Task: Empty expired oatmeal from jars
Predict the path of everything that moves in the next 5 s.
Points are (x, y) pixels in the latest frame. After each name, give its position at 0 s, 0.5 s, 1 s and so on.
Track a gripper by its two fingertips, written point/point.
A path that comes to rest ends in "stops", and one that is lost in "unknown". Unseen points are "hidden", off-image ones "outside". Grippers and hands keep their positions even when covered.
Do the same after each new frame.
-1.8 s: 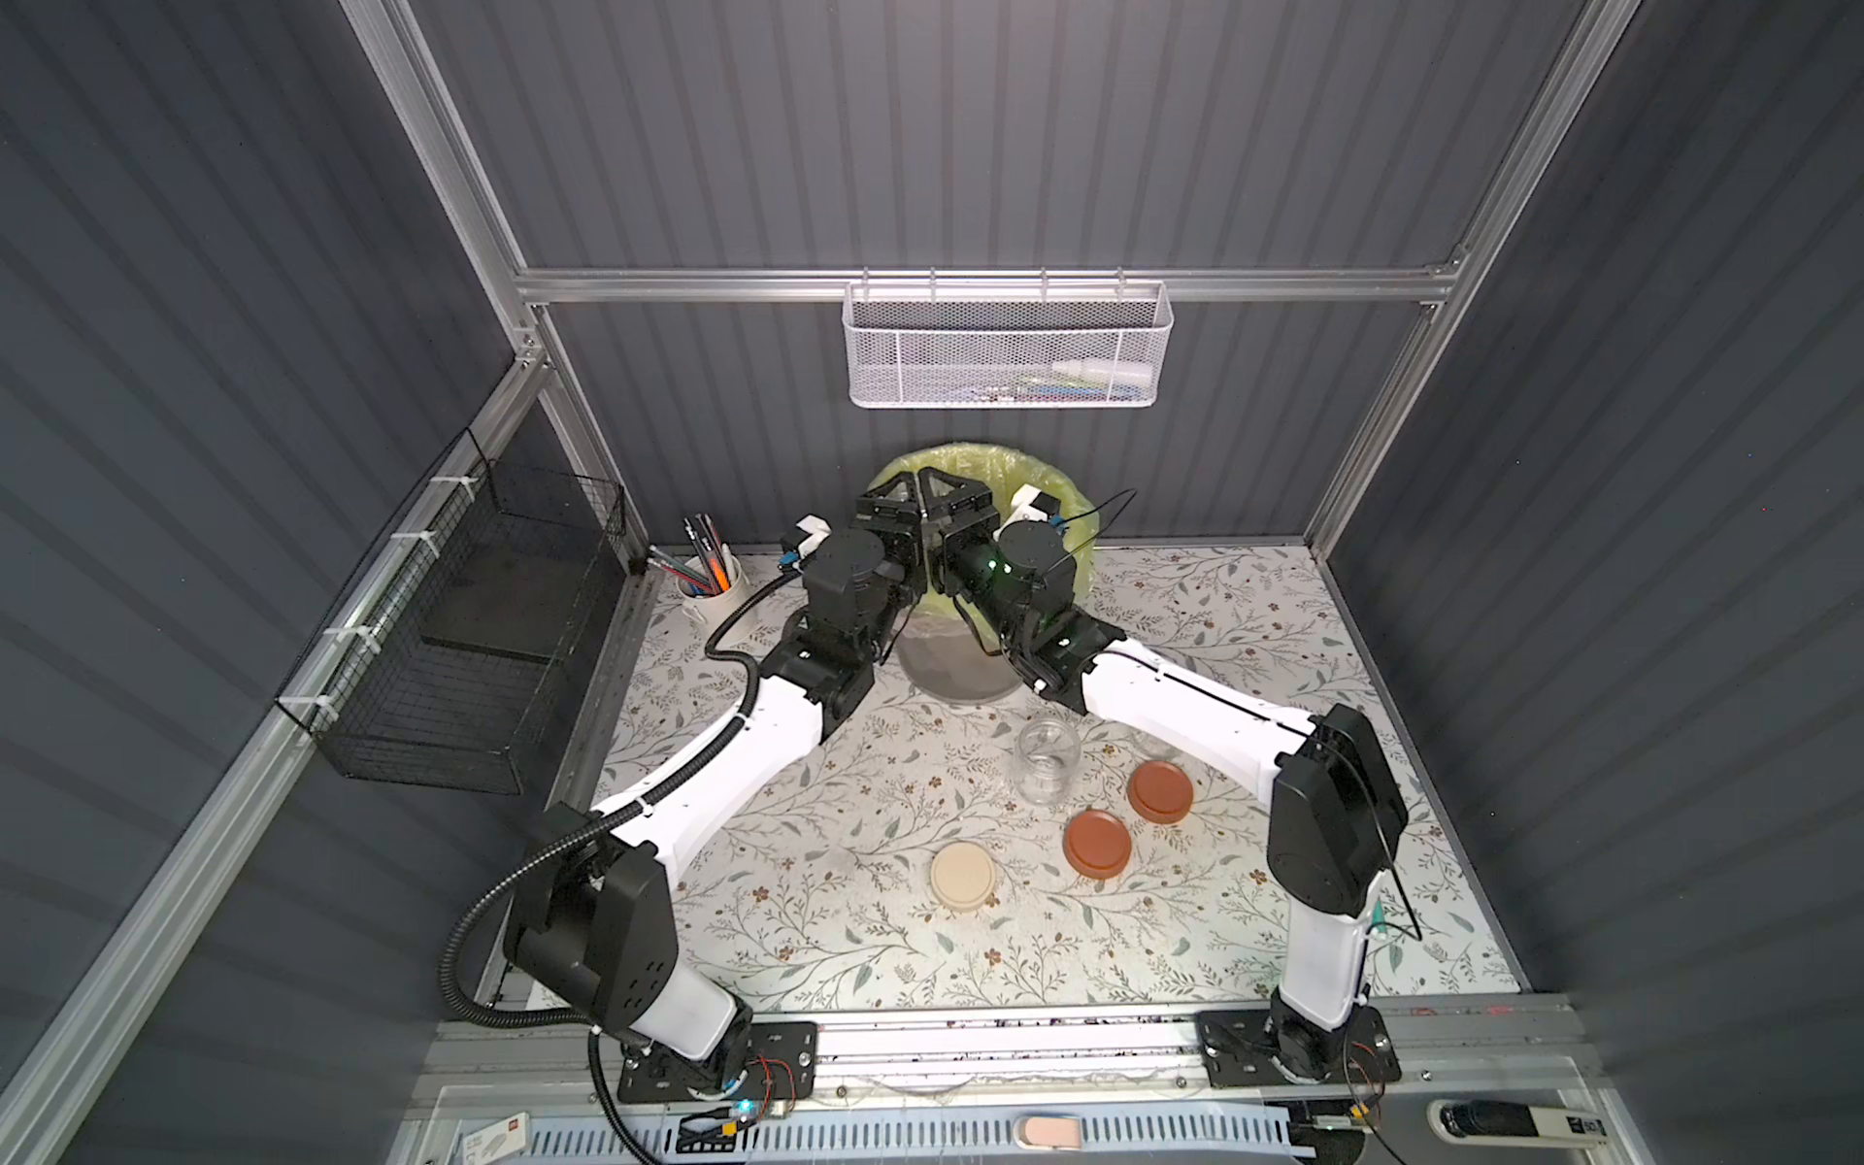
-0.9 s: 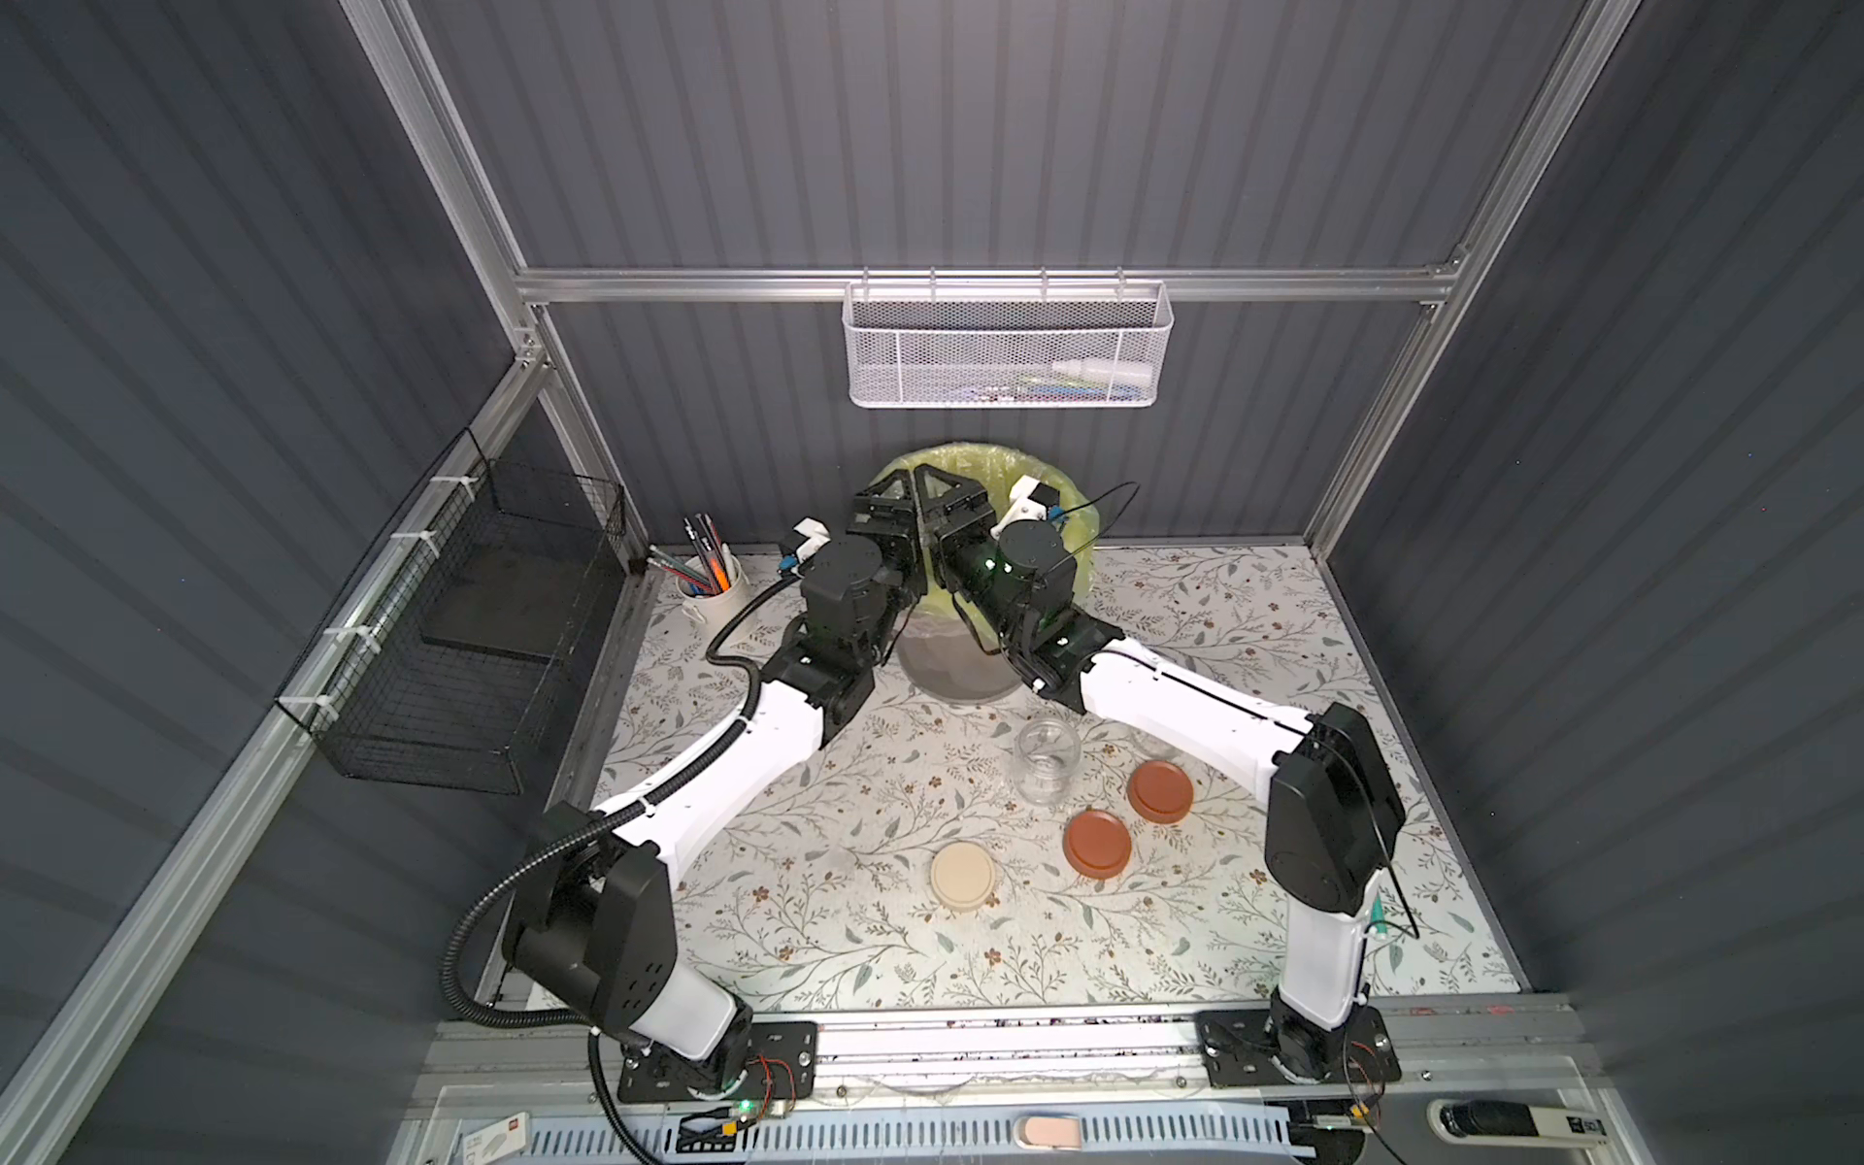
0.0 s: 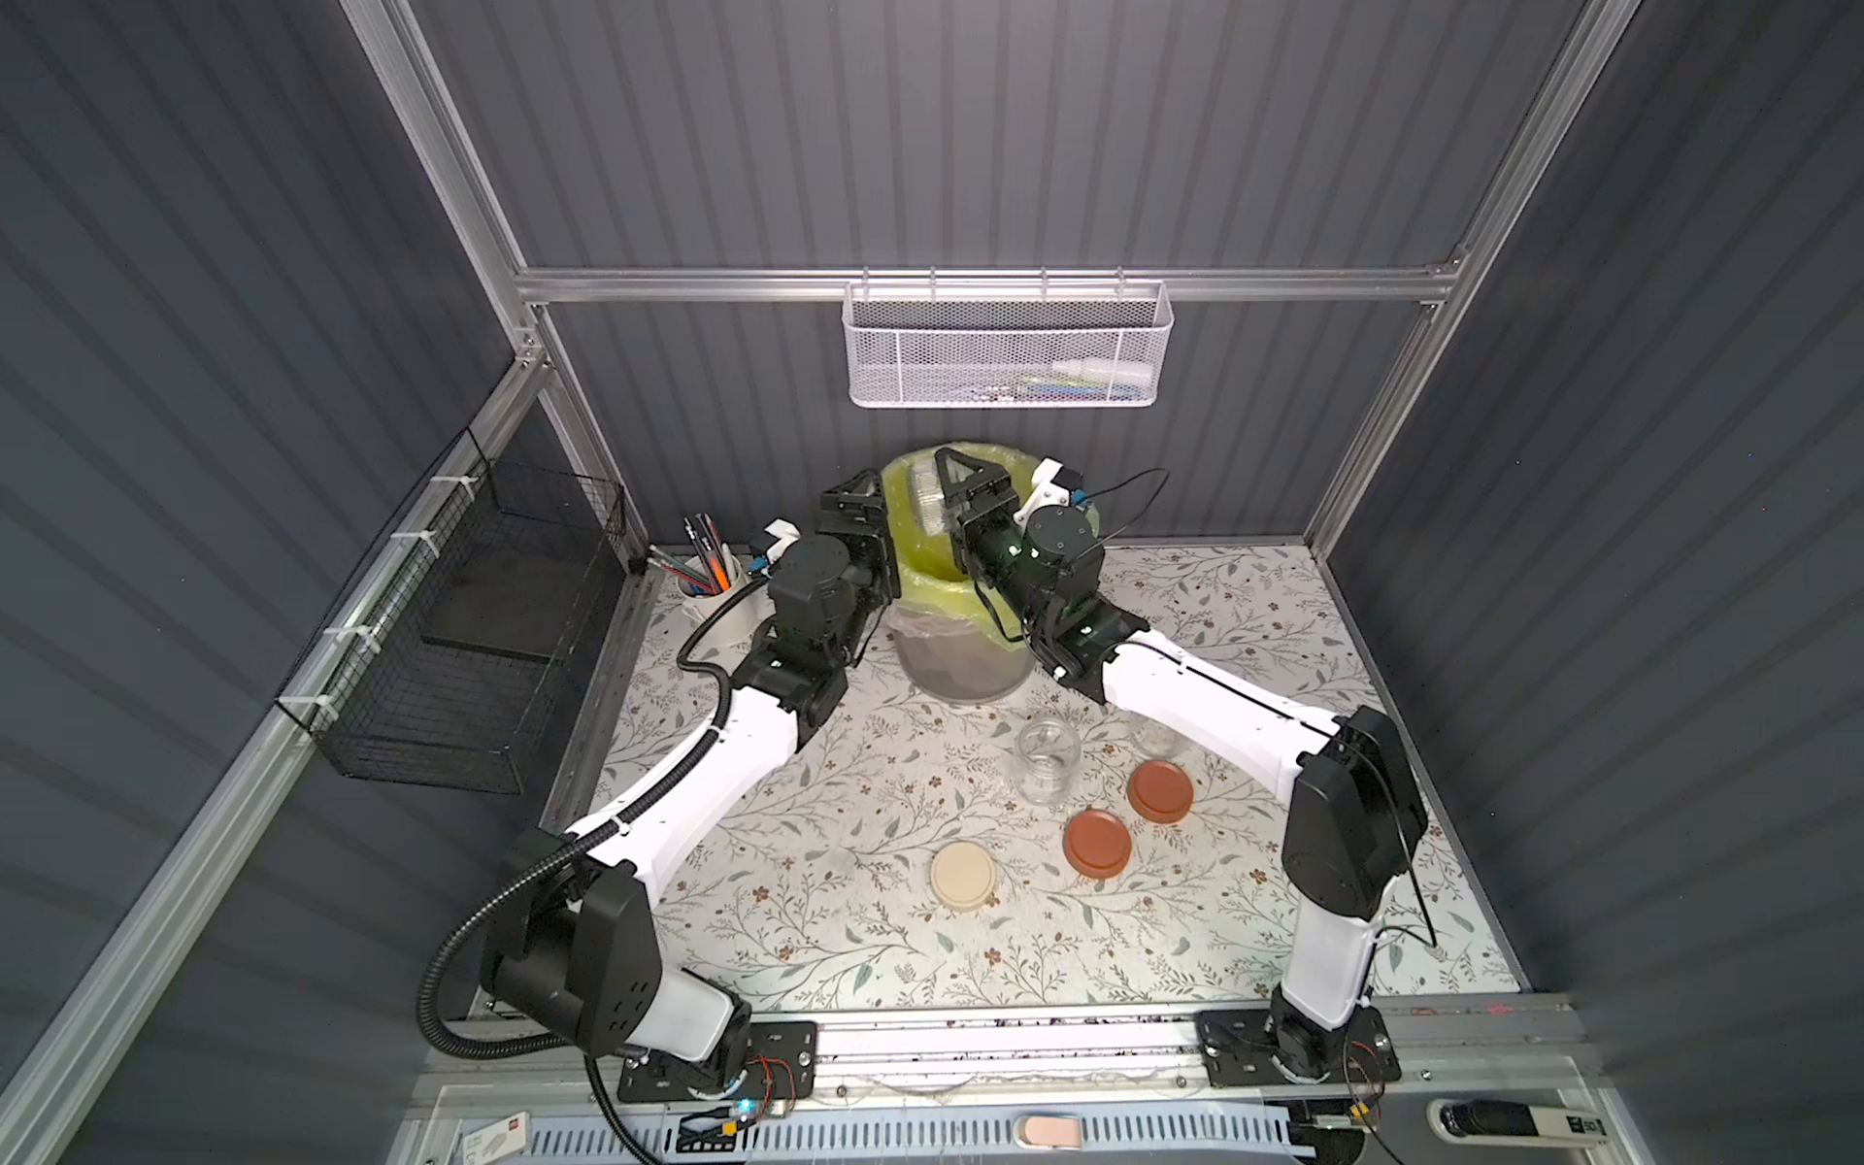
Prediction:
clear glass jar: (929, 492) (938, 492) (958, 564) (976, 628) (983, 701) (976, 759) (935, 793) (916, 801) stops
robot's left gripper: (888, 536)/(876, 471) (852, 542)/(836, 476) (833, 572)/(823, 503) (821, 636)/(822, 568) (794, 677)/(820, 614) (760, 728)/(808, 672) (724, 759)/(784, 709) (691, 781)/(756, 730) (673, 764)/(744, 715) stops
robot's right gripper: (938, 453)/(946, 500) (948, 445)/(958, 493) (960, 525)/(974, 569) (981, 580)/(993, 621) (977, 662)/(1002, 693) (957, 734)/(1000, 747) (907, 787)/(962, 769) (886, 790)/(938, 759) (874, 786)/(925, 755) (871, 796)/(922, 765) (876, 801)/(928, 772)

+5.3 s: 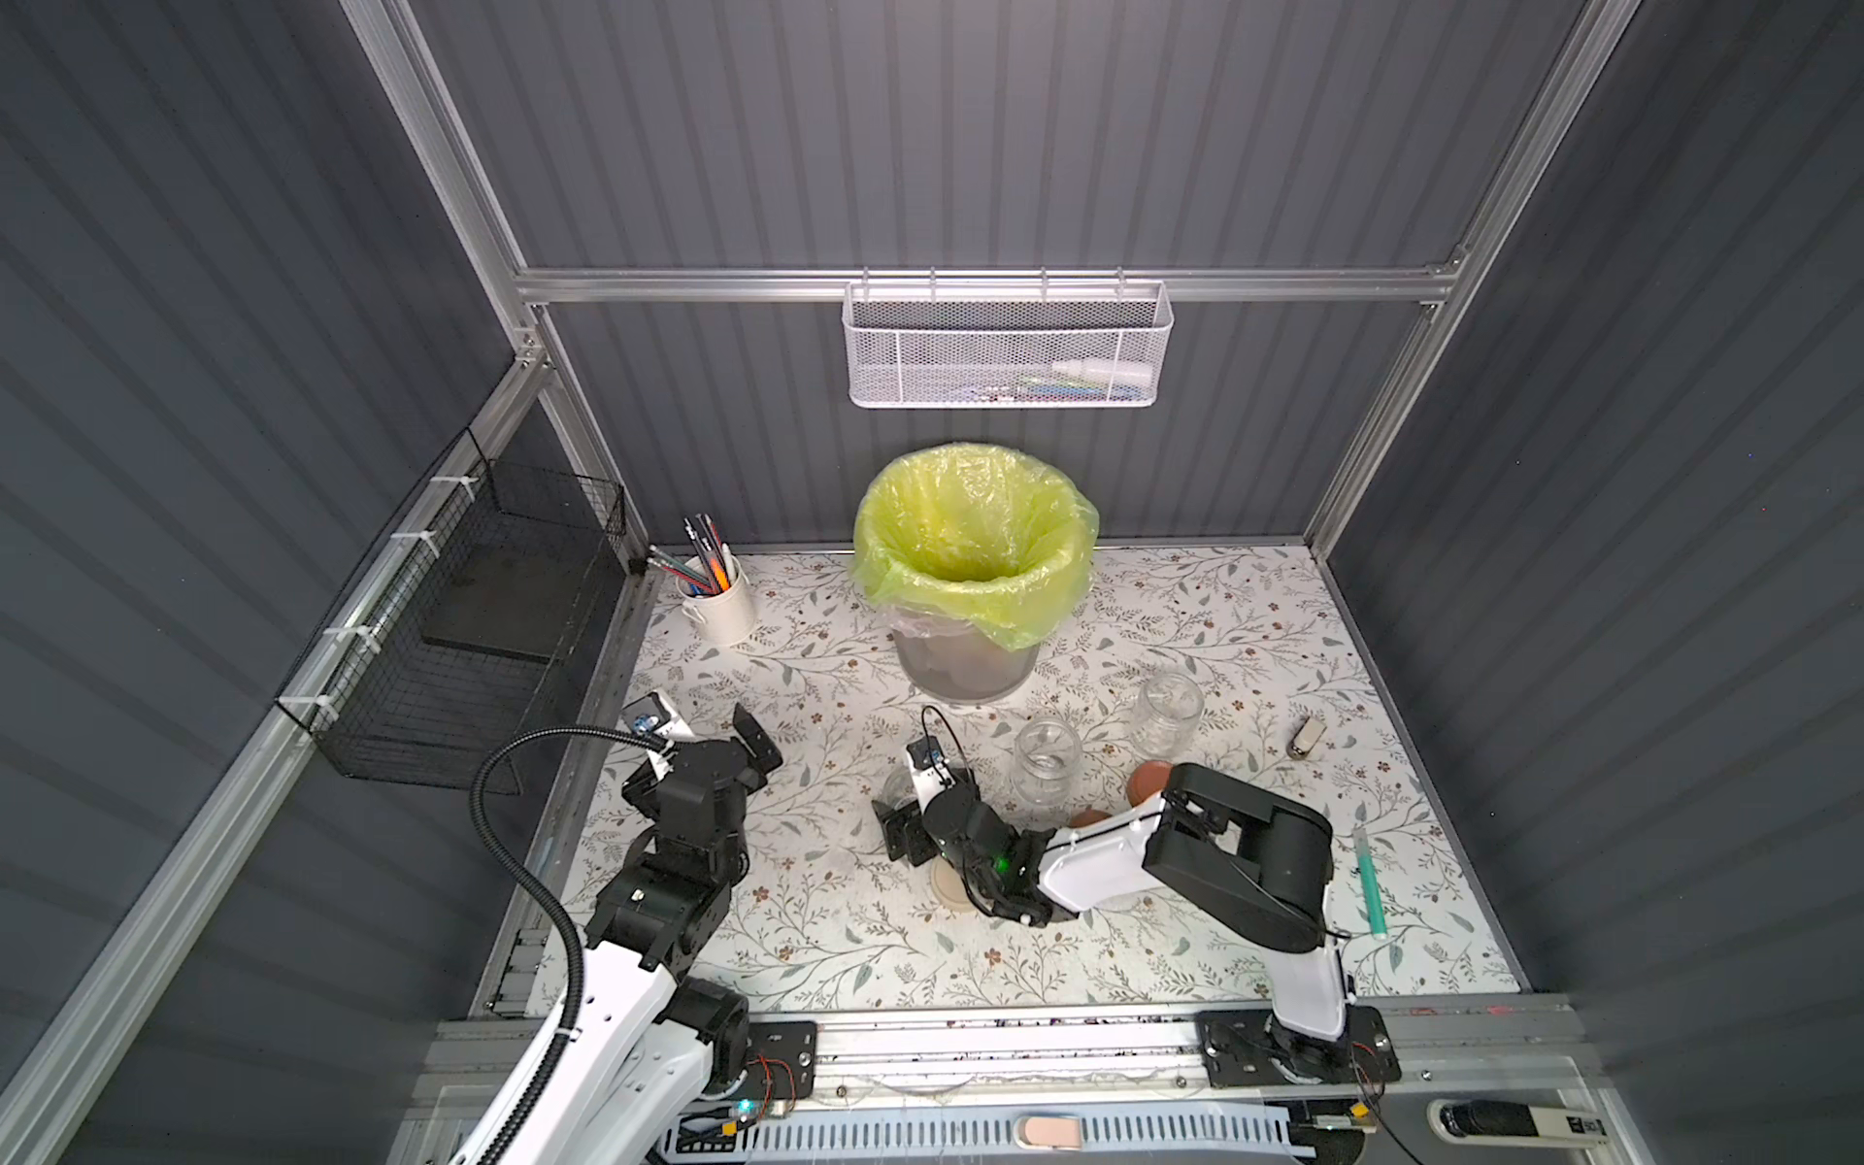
robot's left gripper: (662, 752)/(740, 709) (661, 752)/(739, 710) (652, 750)/(732, 708) (650, 739)/(731, 699) (664, 708)/(747, 678) (695, 696)/(773, 684) (702, 713)/(776, 704) (713, 729)/(784, 720) (713, 722)/(784, 713) (727, 704)/(797, 700) (735, 711)/(803, 710)
robot's right gripper: (872, 804)/(928, 773) (868, 814)/(930, 777) (871, 788)/(937, 748) (903, 761)/(975, 722) (1070, 695)/(1147, 683) (1214, 678)/(1303, 690) (1247, 668)/(1332, 682) (1234, 700)/(1309, 715) (1228, 696)/(1300, 710) (1221, 680)/(1293, 692) (1220, 681)/(1292, 691)

